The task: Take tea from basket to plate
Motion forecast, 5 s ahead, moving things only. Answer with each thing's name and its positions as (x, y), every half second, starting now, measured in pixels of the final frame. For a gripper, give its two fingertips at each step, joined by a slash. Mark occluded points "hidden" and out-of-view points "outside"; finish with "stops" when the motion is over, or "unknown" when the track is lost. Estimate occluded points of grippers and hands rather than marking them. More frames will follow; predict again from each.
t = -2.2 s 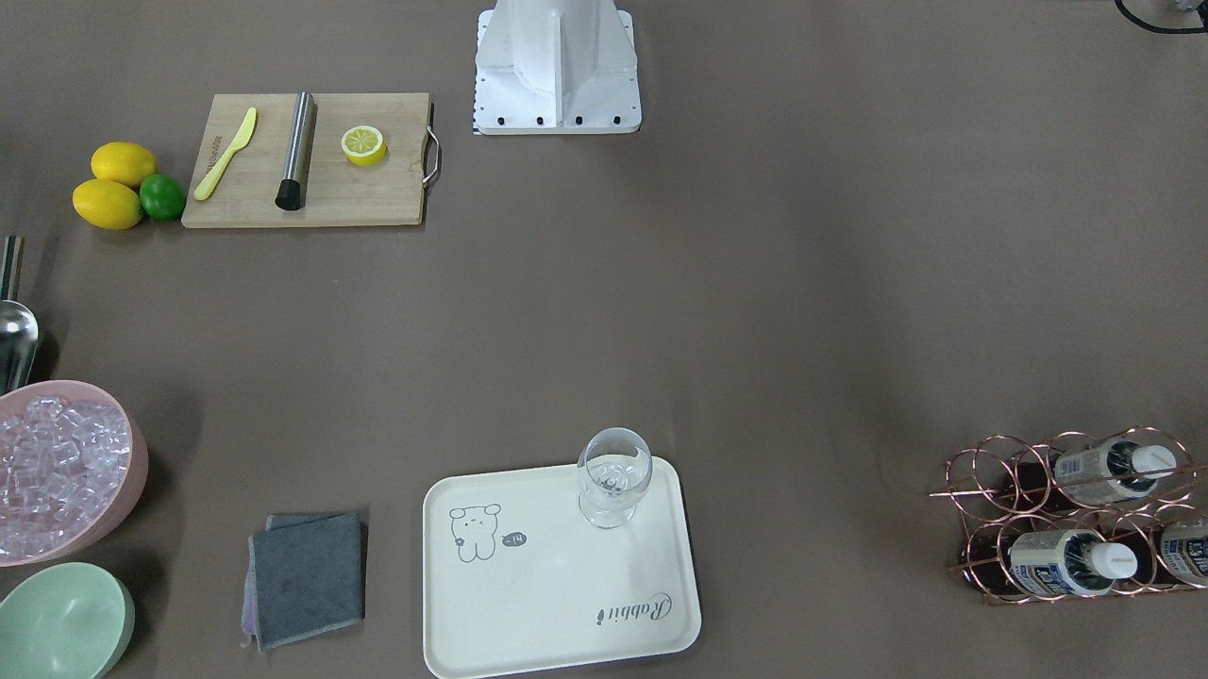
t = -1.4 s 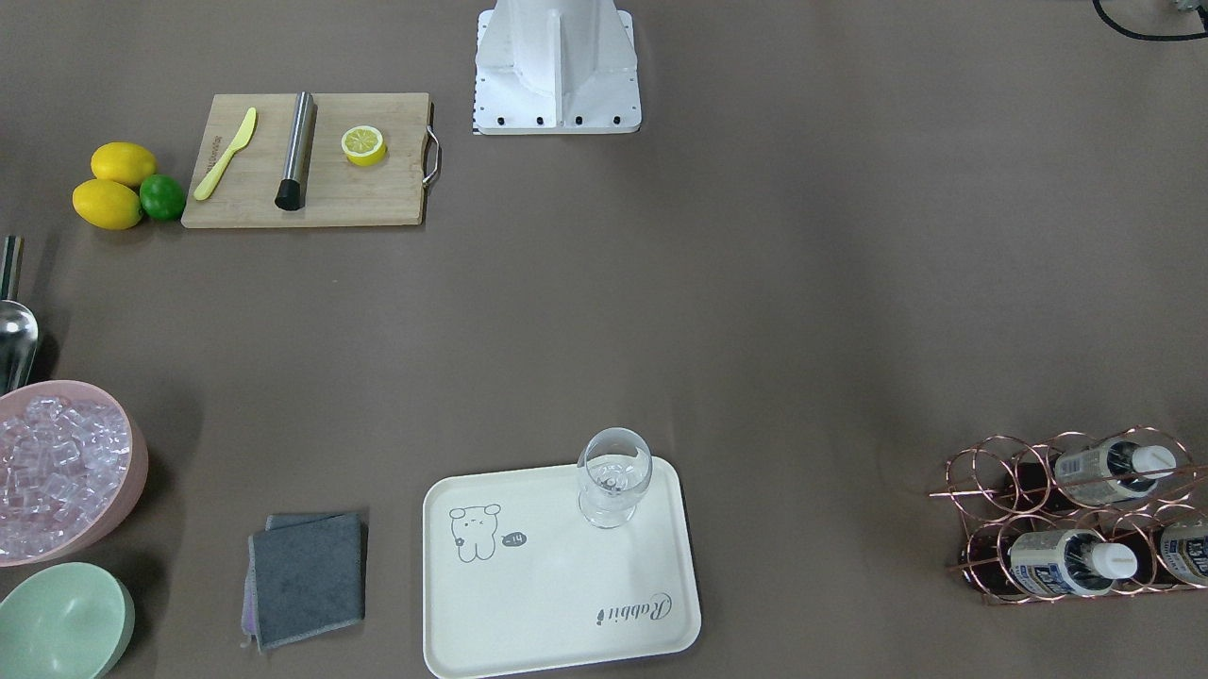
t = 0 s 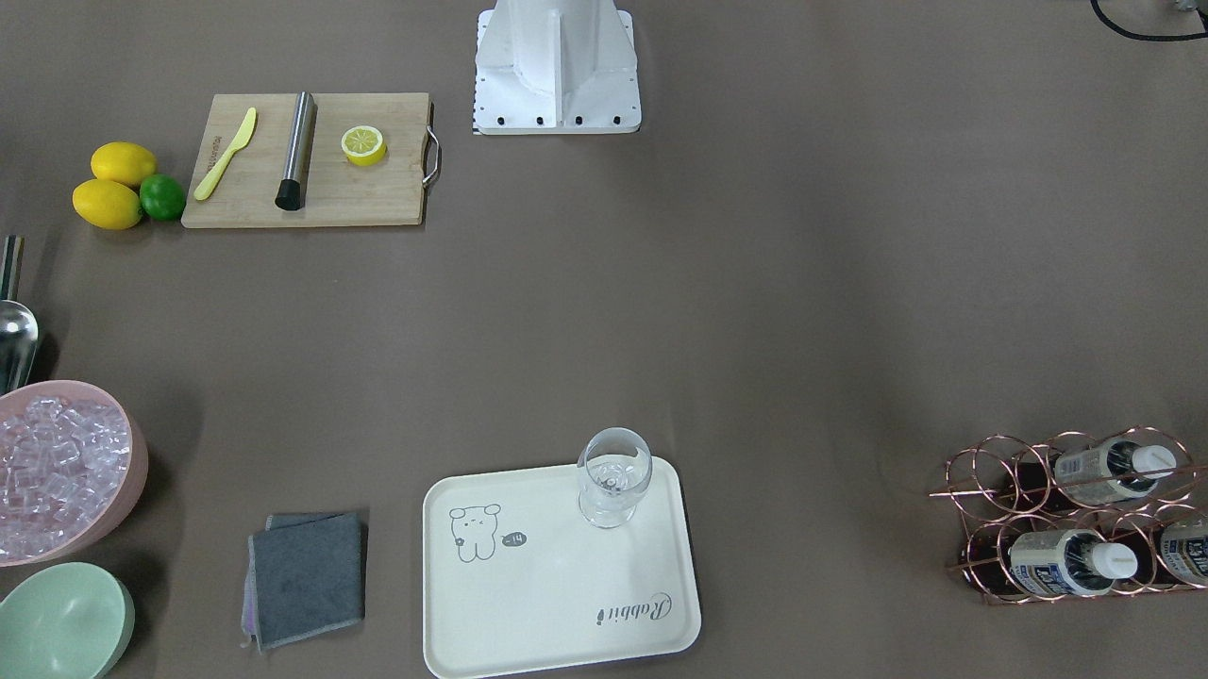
copper wire basket: (1083, 515) (1083, 515) (1101, 488) (1096, 446) (1064, 388) (1005, 314) (946, 258) (885, 246) (824, 234) (784, 236) (748, 241)
tea bottle with white cap: (1046, 562) (1046, 562) (1054, 530) (1051, 484) (1009, 420) (927, 337) (853, 274) (794, 256) (735, 238) (697, 238) (662, 240)
tea bottle with white cap: (1085, 475) (1085, 475) (1115, 455) (1113, 406) (1080, 344) (1020, 274) (959, 222) (897, 212) (836, 203) (796, 208) (761, 215)
tea bottle with white cap: (1189, 555) (1189, 555) (1199, 545) (1199, 503) (1166, 446) (1096, 379) (1026, 329) (954, 320) (882, 311) (839, 311) (800, 312)
robot's left gripper: outside outside outside outside outside (1189, 161)/(1198, 178) (1049, 139)/(1051, 153) (978, 138)/(978, 150) (923, 140)/(923, 151) (880, 148)/(880, 159) (839, 145)/(836, 156)

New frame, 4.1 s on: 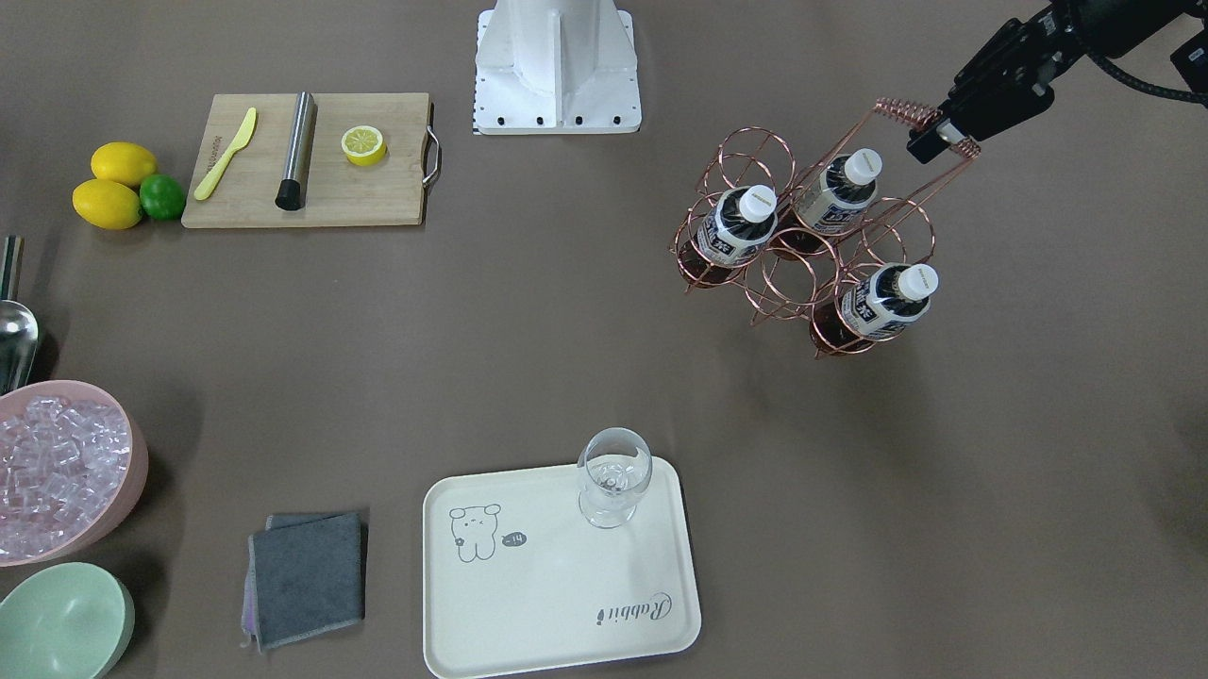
copper wire basket: (815, 232) (779, 237) (743, 242) (704, 244) (656, 242) (635, 217) (609, 212) (581, 211) (556, 209) (550, 205) (544, 200)
tea bottle with white cap: (727, 236) (692, 238) (657, 240) (620, 244) (579, 252) (563, 243) (539, 244) (513, 248) (490, 250) (486, 248) (482, 245)
tea bottle with white cap: (827, 202) (791, 209) (756, 216) (717, 219) (668, 214) (645, 191) (614, 186) (580, 185) (550, 184) (544, 179) (538, 174)
tea bottle with white cap: (872, 309) (833, 311) (794, 312) (757, 311) (725, 302) (712, 273) (687, 260) (660, 250) (635, 241) (628, 234) (621, 228)
robot's left gripper: (917, 141)/(917, 152) (876, 149)/(876, 160) (827, 142)/(824, 152) (747, 134)/(741, 142) (698, 130)/(695, 140) (673, 122)/(673, 134) (648, 112)/(651, 127) (607, 102)/(610, 117) (567, 88)/(571, 103) (556, 89)/(562, 105) (550, 85)/(555, 101)

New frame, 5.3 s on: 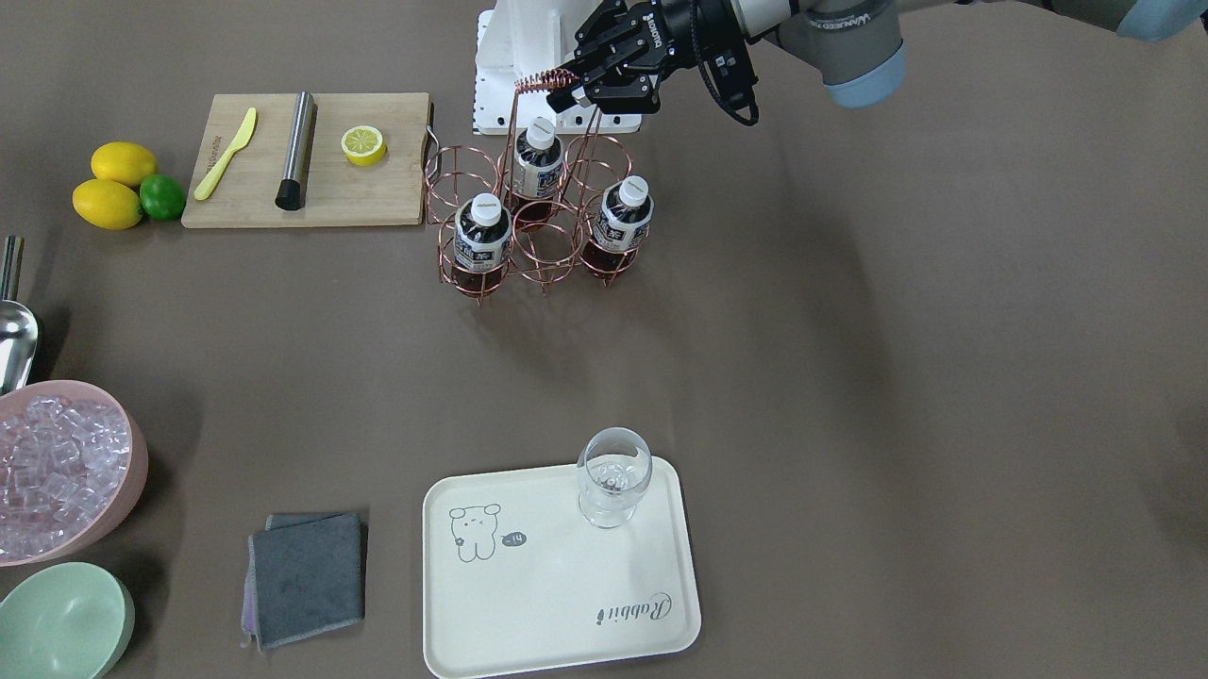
robot's right gripper: outside outside (62, 255)/outside (225, 250)/(141, 245) (338, 240)/(251, 227) (451, 218)/(368, 200) (488, 213)/(408, 194) (501, 212)/(428, 196) (501, 212)/(445, 200) (493, 212)/(455, 204) (490, 210)/(461, 204)

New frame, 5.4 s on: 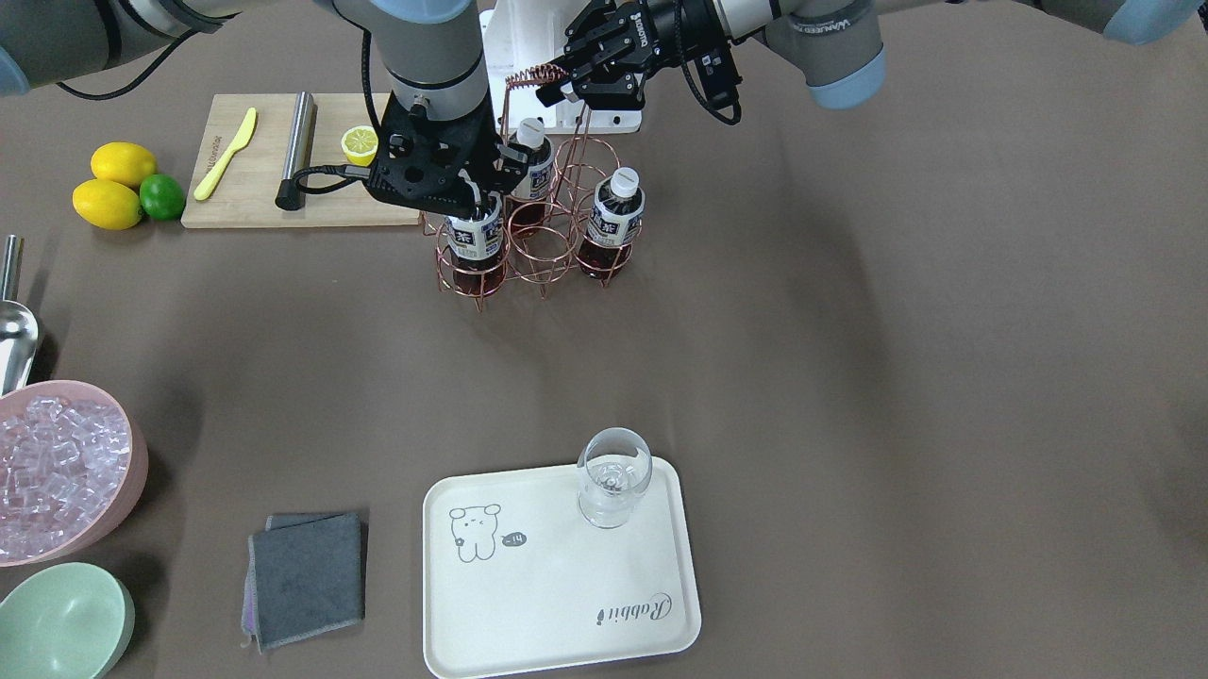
copper wire basket: (536, 198) (535, 195) (531, 197) (527, 200) (527, 200) (527, 200) (522, 201) (514, 204) (554, 210) (596, 217) (641, 232)
tea bottle with white cap: (476, 234) (463, 209) (455, 198) (453, 195) (458, 189) (474, 261) (475, 360) (463, 476) (461, 517) (461, 553) (467, 551)
tea bottle with white cap: (530, 172) (532, 169) (529, 171) (525, 175) (525, 175) (525, 175) (520, 177) (512, 179) (555, 187) (600, 195) (648, 208)
tea bottle with white cap: (611, 223) (611, 224) (609, 225) (606, 226) (606, 226) (606, 226) (603, 230) (597, 235) (640, 251) (687, 267) (721, 292)
robot's left gripper: (535, 82)/(539, 98) (535, 81)/(539, 97) (534, 79)/(538, 95) (534, 78)/(537, 93) (534, 78)/(538, 94) (534, 78)/(538, 94) (534, 78)/(538, 94) (540, 71)/(544, 88) (572, 71)/(576, 87) (634, 64)/(635, 76) (670, 79)/(665, 83)
robot's right gripper: (487, 199)/(458, 194) (465, 160)/(435, 155) (463, 149)/(432, 144) (459, 145)/(427, 140) (461, 138)/(427, 132) (488, 191)/(452, 186) (490, 338)/(454, 335) (467, 441)/(431, 441) (464, 485)/(428, 489) (463, 517)/(428, 521) (487, 523)/(451, 528)

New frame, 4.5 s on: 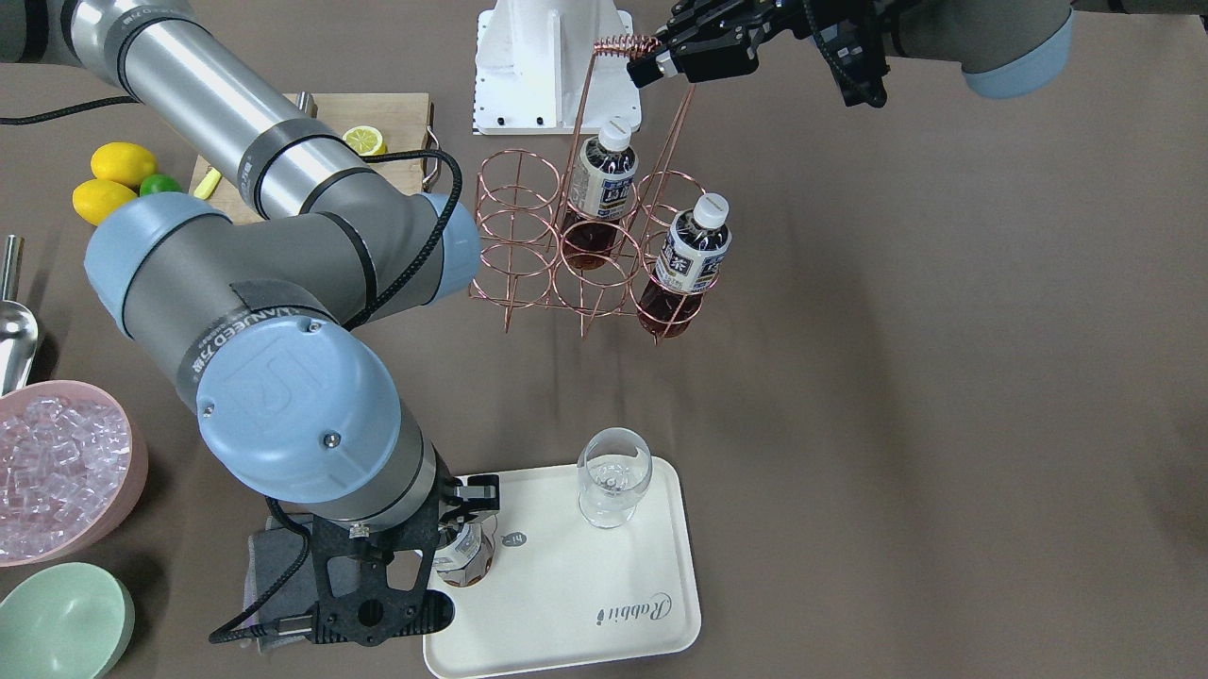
copper wire basket: (595, 217) (639, 232) (683, 246) (765, 282) (877, 334) (989, 386) (1031, 414) (1061, 438) (1090, 462) stops
tea bottle with white cap: (598, 194) (646, 207) (694, 221) (775, 253) (882, 301) (989, 349) (1035, 375) (1070, 397) (1105, 419) (1104, 424) (1097, 426)
tea bottle with white cap: (685, 266) (719, 291) (753, 315) (837, 353) (960, 401) (1083, 449) (1128, 470) (1158, 487) (1189, 503) stops
robot's left gripper: (633, 64)/(634, 77) (667, 77)/(662, 82) (749, 107)/(746, 113) (872, 166)/(874, 176) (1027, 216)/(1033, 229) (1145, 292)/(1156, 308) outside outside outside outside outside
robot's right gripper: (463, 516)/(428, 520) (486, 523)/(450, 528) (494, 520)/(459, 524) (495, 519)/(458, 524) (524, 509)/(435, 523) (481, 441)/(386, 457) (266, 346)/(173, 361) (41, 303)/outside outside outside outside

